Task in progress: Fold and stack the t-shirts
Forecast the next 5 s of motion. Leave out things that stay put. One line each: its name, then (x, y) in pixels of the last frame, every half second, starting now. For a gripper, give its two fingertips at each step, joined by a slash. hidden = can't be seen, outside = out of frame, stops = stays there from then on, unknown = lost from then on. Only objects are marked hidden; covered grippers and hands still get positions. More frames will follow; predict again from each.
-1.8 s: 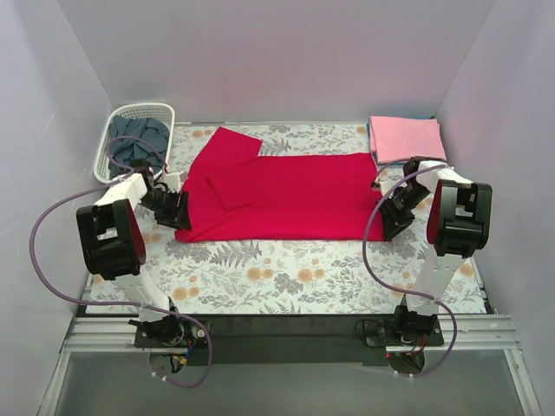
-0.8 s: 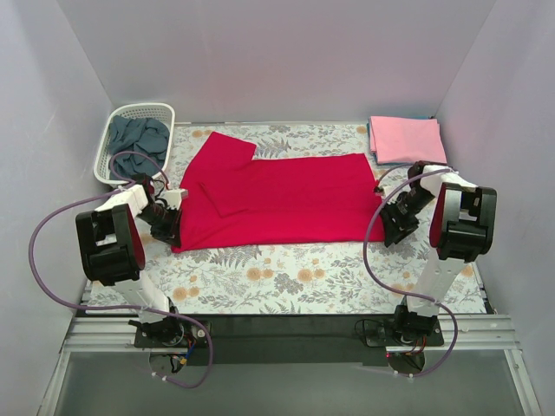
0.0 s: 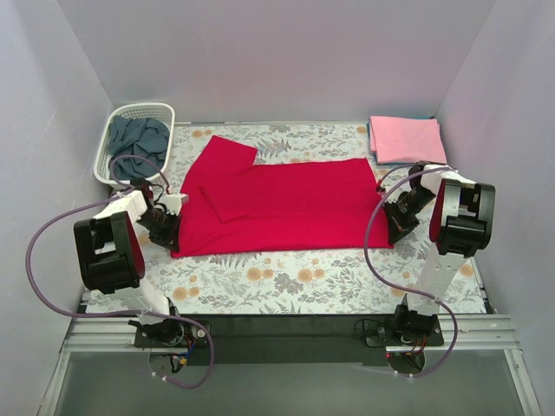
robot's left gripper: (177, 251)/(178, 251) (172, 232)/(182, 234) (220, 217)/(226, 219) (221, 224)/(231, 227) (224, 226)/(228, 227) (229, 208)/(232, 209) (233, 189)/(247, 193) (205, 149)/(221, 150) (208, 153)/(223, 154) stops
robot's right gripper: (391, 244)/(391, 244) (390, 252)/(399, 249) (388, 233)/(399, 229) (389, 233)/(399, 230) (389, 233)/(399, 230) (389, 234)/(399, 230) (386, 226)/(396, 222) (376, 170)/(386, 166) (363, 168)/(372, 165) (364, 170)/(372, 168) (366, 169)/(366, 169)

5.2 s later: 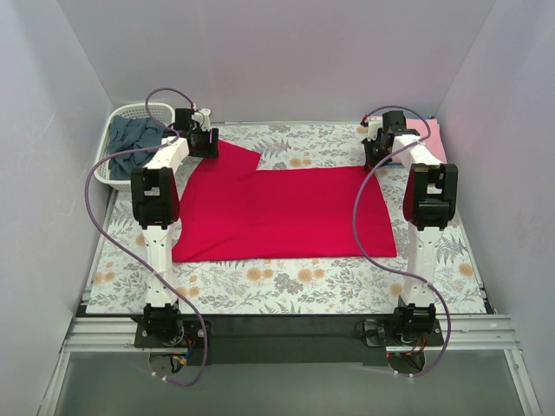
red t-shirt: (279, 209) (279, 209) (280, 209) (283, 211) (285, 217) (286, 221) (286, 225) (286, 228) stops
robot's left gripper: (204, 154)/(218, 156) (210, 152)/(217, 154) (211, 153)/(213, 153) (201, 142)/(203, 142) (196, 161)/(198, 161) (193, 183)/(195, 183) (190, 192)/(192, 192) (189, 209)/(191, 210) (191, 223)/(192, 224) (192, 236)/(194, 237) (192, 222)/(202, 227)
robot's right gripper: (366, 169)/(366, 169) (366, 169)/(366, 169) (370, 171)/(370, 171) (380, 170)/(380, 170) (385, 175)/(385, 175) (386, 190)/(386, 190) (388, 190)/(388, 190) (388, 204)/(388, 204) (387, 213)/(387, 213) (386, 225)/(386, 225) (387, 212)/(397, 207)

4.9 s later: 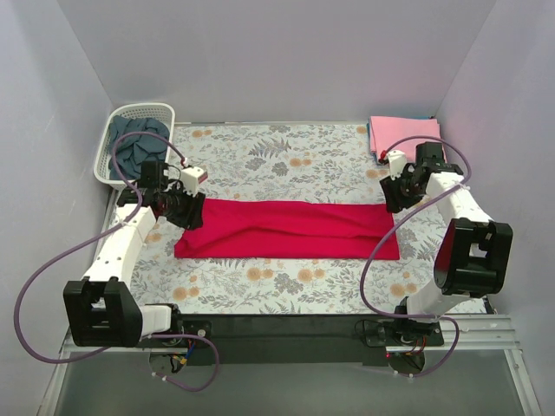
red t-shirt: (286, 230) (286, 230) (286, 230) (286, 230) (286, 230) (286, 230) (286, 230) (286, 230) (286, 230) (282, 218) (281, 212)
robot's left gripper: (192, 219)/(203, 224) (197, 214)/(210, 219) (198, 217)/(210, 222) (187, 226)/(200, 230) (183, 229)/(196, 231) (182, 231)/(195, 231) (180, 234)/(194, 233) (184, 235)/(192, 234) (185, 231)/(187, 231) (172, 159)/(174, 159) (177, 149)/(179, 149)
robot's right gripper: (388, 210)/(397, 204) (388, 214)/(395, 212) (390, 221)/(399, 218) (381, 236)/(387, 230) (382, 242)/(387, 235) (386, 236)/(386, 236) (385, 236)/(385, 236) (385, 236)/(385, 236) (385, 236)/(385, 236) (384, 197)/(384, 197) (384, 176)/(384, 176)

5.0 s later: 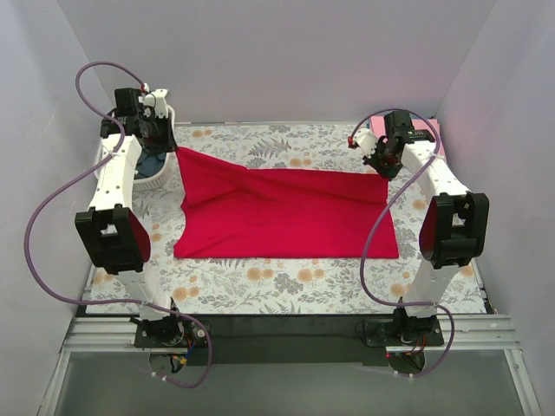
red t-shirt: (281, 211) (284, 214) (286, 220) (286, 224) (286, 226) stops
robot's left gripper: (176, 148)/(178, 148) (182, 168)/(184, 168) (182, 177)/(184, 178) (186, 207)/(187, 207) (188, 225)/(190, 226) (186, 213)/(187, 214) (187, 227)/(189, 227) (187, 225)/(188, 226) (184, 216)/(186, 217) (188, 257)/(193, 259) (193, 245)/(202, 248)
robot's right gripper: (384, 176)/(384, 176) (384, 170)/(384, 170) (387, 176)/(387, 176) (389, 198)/(389, 198) (386, 225)/(386, 225) (387, 220)/(387, 220) (389, 220)/(389, 220) (390, 224)/(390, 224) (390, 223)/(390, 223) (389, 238)/(392, 227) (322, 186)/(325, 181)

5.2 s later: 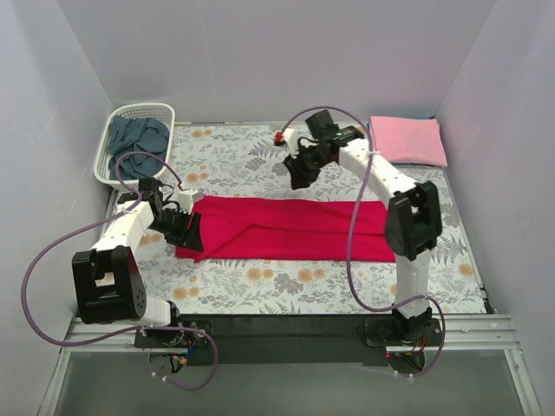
robot's left gripper: (194, 247)/(203, 250) (193, 255)/(202, 257) (193, 256)/(202, 257) (193, 255)/(202, 257) (194, 256)/(202, 257) (193, 256)/(200, 257) (192, 259)/(198, 261) (194, 258)/(195, 258) (187, 230)/(188, 230) (186, 214)/(188, 214) (190, 208)/(194, 209)
robot's right gripper: (292, 188)/(295, 183) (229, 205)/(233, 199) (222, 210)/(226, 205) (221, 220)/(226, 214) (225, 221)/(226, 220) (224, 219)/(224, 219) (224, 219)/(224, 219) (227, 220)/(227, 220) (241, 220)/(241, 220) (239, 209)/(239, 209) (242, 204)/(251, 198)

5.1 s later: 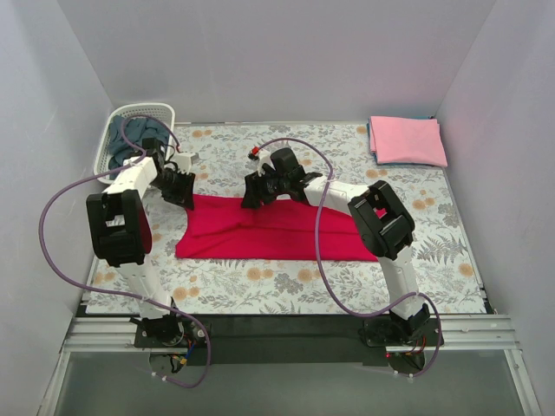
red t-shirt: (287, 229) (287, 228) (290, 226) (290, 220) (287, 214) (287, 214) (288, 213) (287, 208) (282, 198) (282, 198) (280, 217)
robot's left gripper: (189, 207)/(194, 208) (195, 212)/(205, 213) (215, 229)/(218, 229) (218, 195)/(221, 195) (217, 185)/(228, 186) (218, 185)/(228, 186) (218, 184)/(224, 184) (224, 166)/(232, 167) (221, 159)/(235, 159) (219, 162)/(235, 161) (221, 168)/(234, 166)
robot's right gripper: (242, 204)/(253, 198) (299, 197)/(310, 188) (357, 232)/(357, 232) (356, 223)/(362, 217) (379, 215)/(384, 211) (380, 220)/(380, 220) (387, 223)/(387, 223) (388, 247)/(390, 245) (381, 214)/(383, 211) (348, 231)/(348, 229) (325, 282)/(325, 279)

